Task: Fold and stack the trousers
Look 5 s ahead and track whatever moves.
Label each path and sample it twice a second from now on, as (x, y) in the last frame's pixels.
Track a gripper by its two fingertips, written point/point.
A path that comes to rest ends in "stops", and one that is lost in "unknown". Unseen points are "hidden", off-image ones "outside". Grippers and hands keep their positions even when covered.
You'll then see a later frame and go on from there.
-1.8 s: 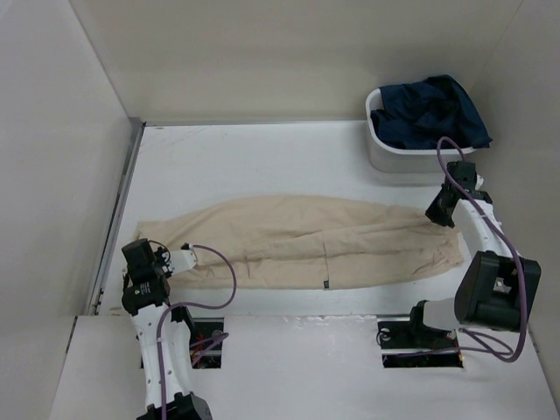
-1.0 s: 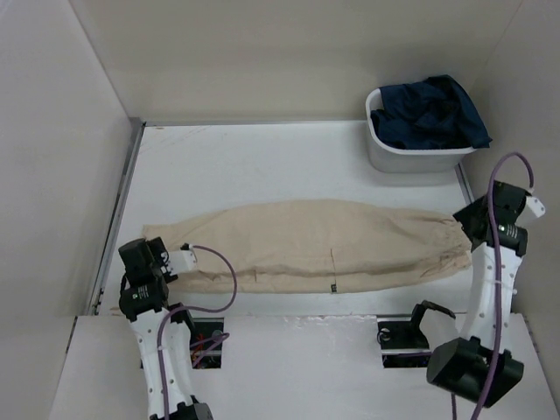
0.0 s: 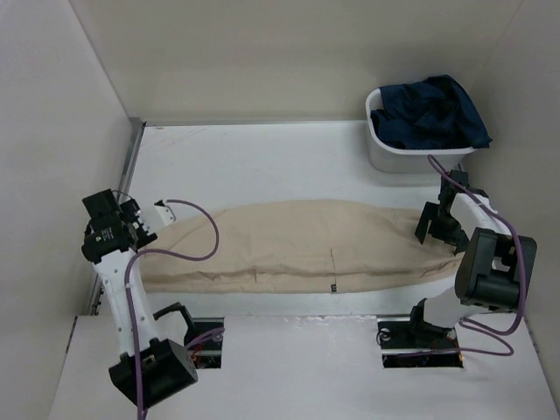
beige trousers: (312, 249) (310, 249) (303, 233) (297, 220) (297, 219) (297, 219) (297, 219) (297, 219) (294, 223) stops
robot's left gripper: (112, 224)/(123, 242) (149, 236)/(159, 249) (137, 211)/(141, 215) (113, 174)/(130, 189) (130, 219)/(144, 235) (140, 227)/(151, 244) (142, 232)/(145, 237) (134, 229)/(136, 231) (133, 233)/(135, 236) (136, 240)/(138, 243) (132, 242)/(134, 246)
robot's right gripper: (424, 243)/(454, 253) (417, 248)/(442, 254) (435, 237)/(436, 238) (425, 206)/(446, 214) (430, 223)/(446, 238) (435, 214)/(451, 229) (437, 207)/(451, 220) (452, 209)/(452, 209) (452, 227)/(464, 243) (435, 233)/(451, 259) (434, 242)/(440, 253)

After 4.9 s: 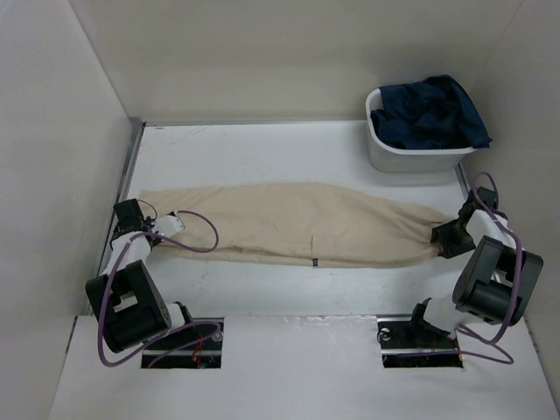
beige trousers: (292, 226) (298, 225) (302, 223) (290, 222) (279, 223) (275, 223) stops
robot's left gripper: (132, 242)/(134, 246) (117, 209)/(128, 226) (130, 209)/(148, 223) (157, 210)/(169, 218) (155, 215)/(164, 221) (154, 215)/(164, 221) (153, 214)/(164, 220) (231, 147)/(243, 162) (279, 215)/(288, 227) (285, 226)/(287, 229) (272, 233)/(273, 234)
robot's right gripper: (433, 242)/(440, 255) (444, 241)/(444, 241) (469, 218)/(469, 218) (392, 173)/(393, 173) (318, 195)/(318, 195) (289, 218)/(298, 214) (278, 224)/(296, 218) (375, 219)/(389, 231) (354, 189)/(369, 197) (353, 184)/(360, 187) (368, 183)/(368, 183)

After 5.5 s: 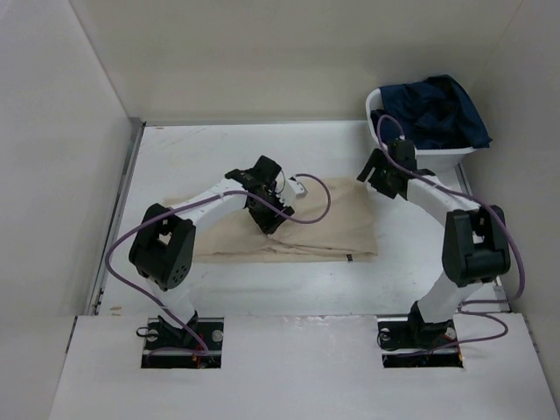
beige trousers: (274, 221) (274, 221) (274, 221) (325, 215) (319, 220) (300, 222) (290, 218) (285, 215) (288, 216) (296, 220) (300, 222)
robot's left gripper: (266, 219)/(274, 232) (259, 202)/(270, 216) (221, 186)/(237, 197) (189, 202)/(206, 209) (233, 205)/(248, 213) (236, 203)/(250, 208) (224, 197)/(238, 201) (187, 172)/(206, 176) (220, 217)/(234, 221) (240, 240)/(246, 242) (236, 240)/(248, 244)
robot's right gripper: (358, 178)/(377, 189) (358, 218)/(376, 228) (363, 218)/(363, 218) (404, 187)/(404, 187) (354, 172)/(354, 172) (276, 187)/(276, 187) (238, 200)/(248, 196) (279, 189)/(296, 188) (328, 245)/(345, 252) (344, 240)/(345, 241) (351, 238)/(371, 251)

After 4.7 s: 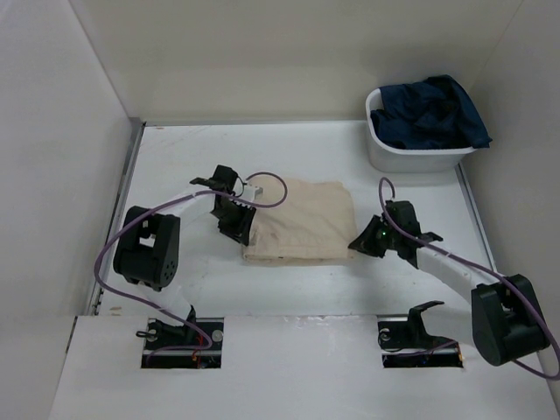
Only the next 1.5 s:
robot's left gripper: (242, 241)/(248, 244) (231, 230)/(244, 235) (129, 189)/(151, 183) (131, 201)/(152, 194)
robot's right gripper: (349, 246)/(349, 246) (366, 216)/(389, 228) (407, 192)/(438, 205) (418, 195)/(451, 208)

